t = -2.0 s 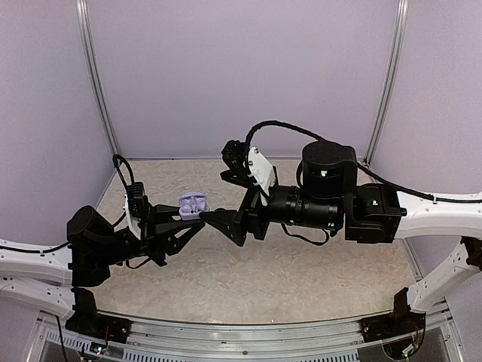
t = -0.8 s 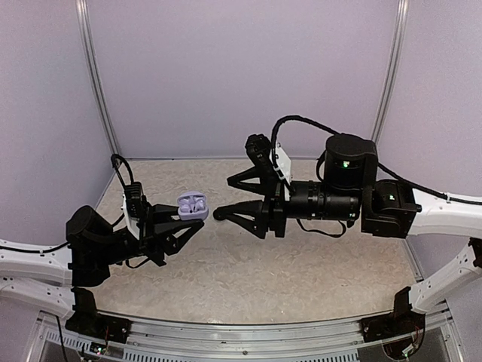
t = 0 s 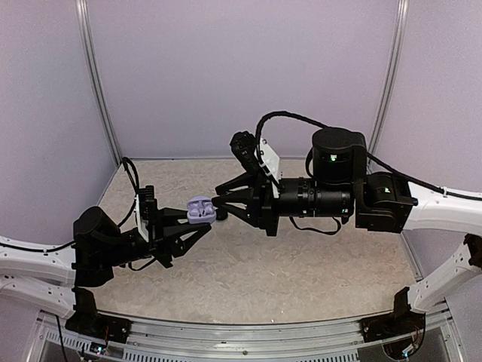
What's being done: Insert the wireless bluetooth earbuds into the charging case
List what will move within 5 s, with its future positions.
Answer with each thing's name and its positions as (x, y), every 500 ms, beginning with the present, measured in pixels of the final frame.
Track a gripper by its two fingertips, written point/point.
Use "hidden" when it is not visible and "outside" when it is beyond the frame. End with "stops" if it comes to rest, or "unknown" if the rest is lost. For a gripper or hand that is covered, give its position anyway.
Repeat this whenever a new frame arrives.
purple charging case: (201, 210) (204, 212) (204, 211) (205, 213) (205, 215) stops
purple earbud: (209, 209) (210, 212) (210, 212) (210, 215) (210, 218) (211, 220) stops
robot's left gripper: (207, 216)/(208, 224) (209, 217)/(211, 226) (209, 216)/(211, 224) (210, 218)/(212, 227) (211, 221)/(213, 230) stops
robot's right gripper: (213, 202)/(217, 192) (213, 209)/(217, 199) (214, 213)/(217, 204) (212, 217)/(215, 211) (213, 221)/(215, 214) (213, 224)/(215, 213) (214, 219)/(215, 215) (216, 222)/(217, 220) (217, 227)/(219, 220) (228, 230)/(233, 194) (218, 245)/(224, 199)

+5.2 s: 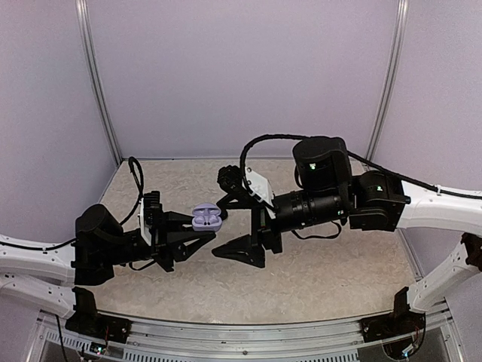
purple charging case: (207, 218) (207, 216) (209, 214) (212, 210) (219, 210) (226, 214) (229, 216) (231, 217) (232, 220) (244, 212) (253, 209)
robot's left gripper: (212, 223)/(213, 232) (212, 222)/(213, 231) (213, 217)/(214, 225) (218, 215)/(218, 222) (224, 218)/(223, 223) (232, 222)/(231, 227) (234, 224)/(233, 229) (236, 226)/(235, 231) (237, 229)/(236, 233) (225, 210)/(226, 224) (187, 182)/(204, 190)
robot's right gripper: (214, 251)/(219, 205) (213, 256)/(213, 210) (215, 251)/(214, 211) (217, 251)/(220, 205) (224, 245)/(227, 201) (223, 238)/(225, 201) (225, 244)/(226, 202) (228, 239)/(228, 203) (231, 235)/(232, 206) (236, 228)/(240, 200) (250, 216)/(257, 197)

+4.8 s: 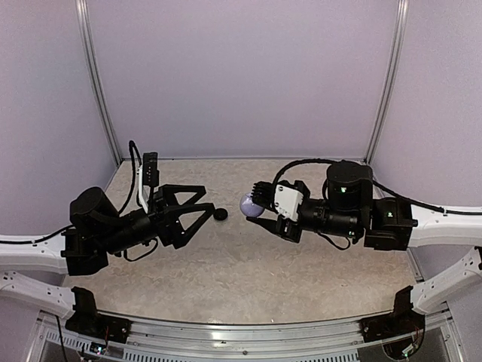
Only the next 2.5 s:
purple charging case: (252, 205) (252, 213) (242, 215) stops
robot's left gripper: (203, 189)/(212, 206) (171, 185)/(192, 185) (163, 189)/(184, 186) (161, 192)/(182, 188) (168, 181)/(194, 174) (157, 187)/(184, 179)
robot's right gripper: (249, 217)/(256, 193) (250, 221)/(258, 208) (238, 220)/(246, 211) (237, 224)/(249, 212) (242, 198)/(260, 181) (290, 186)/(314, 173)

